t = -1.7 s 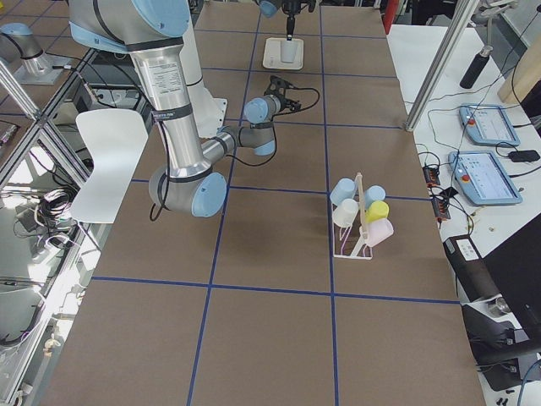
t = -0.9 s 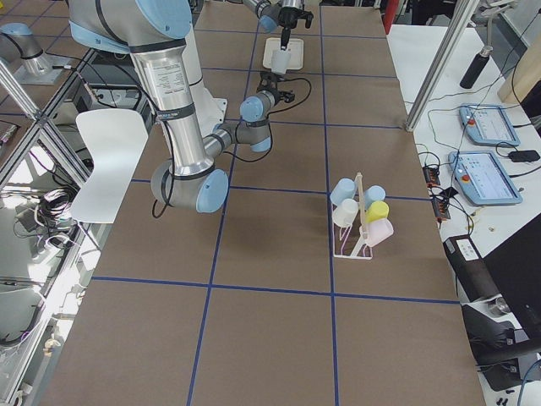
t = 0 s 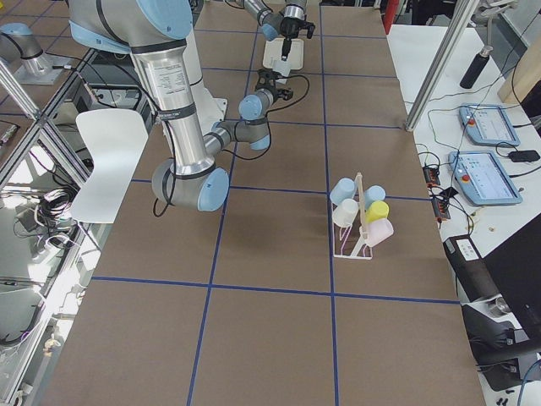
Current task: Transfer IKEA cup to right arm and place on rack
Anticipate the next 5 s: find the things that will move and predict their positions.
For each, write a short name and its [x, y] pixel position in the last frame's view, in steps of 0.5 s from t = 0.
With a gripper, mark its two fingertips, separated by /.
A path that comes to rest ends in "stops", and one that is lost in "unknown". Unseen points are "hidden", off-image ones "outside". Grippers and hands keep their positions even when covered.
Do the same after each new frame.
pale grey cup: [281, 70] [280, 76] [280, 78] [280, 78] [283, 80] [296, 87] [310, 98] [327, 118] [344, 137] [352, 164] [357, 187]
robot's left gripper: [283, 66]/[283, 66] [281, 71]/[281, 71] [281, 74]/[281, 74] [281, 74]/[281, 74] [282, 72]/[283, 68] [295, 62]/[297, 59] [307, 50]/[307, 50] [315, 24]/[311, 27] [314, 14]/[308, 19] stops
robot's right gripper: [271, 84]/[289, 89] [270, 83]/[289, 88] [271, 83]/[288, 87] [273, 84]/[286, 87] [275, 85]/[289, 87] [290, 94]/[303, 96] [302, 106]/[316, 104] [318, 127]/[333, 121] [342, 150]/[357, 137] [358, 177]/[370, 160] [362, 200]/[372, 184]

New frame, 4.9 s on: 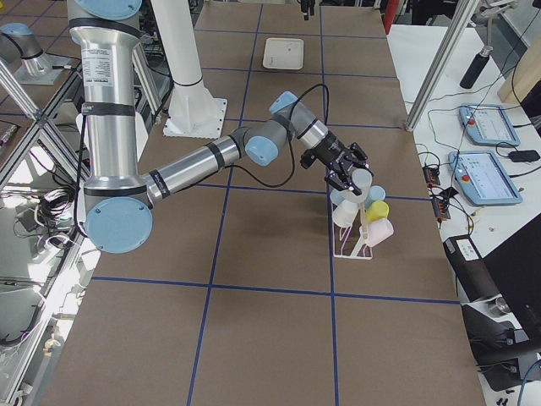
pale grey cup: [358, 184] [355, 194] [353, 204] [351, 214] [350, 216] [350, 218] [351, 218] [352, 218] [349, 225] [347, 229] [347, 229]
robot's right gripper: [361, 195]/[371, 179] [360, 212]/[369, 196] [355, 216]/[364, 200] [355, 223]/[364, 208] [354, 225]/[363, 210] [353, 228]/[362, 213] [354, 227]/[363, 213] [356, 225]/[364, 211] [353, 226]/[364, 206] [358, 213]/[369, 192] [358, 217]/[379, 197]

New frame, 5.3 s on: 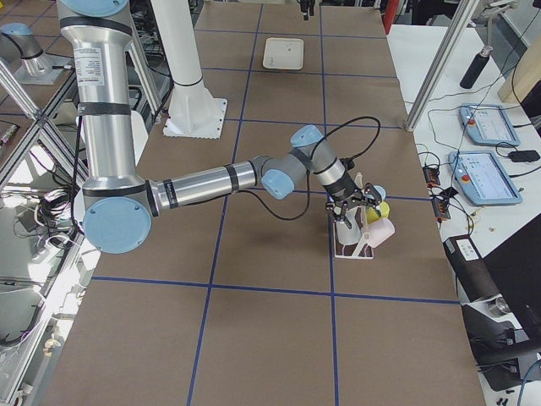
robot's left gripper: [313, 14]/[307, 19] [315, 12]/[309, 16] outside/[314, 6] outside outside outside outside outside outside outside outside
robot's right gripper: [352, 227]/[378, 217] [329, 242]/[353, 254] [295, 256]/[302, 283] [272, 270]/[269, 300] [273, 268]/[268, 297] [281, 252]/[279, 281] [279, 251]/[278, 281] [277, 253]/[275, 282] stops

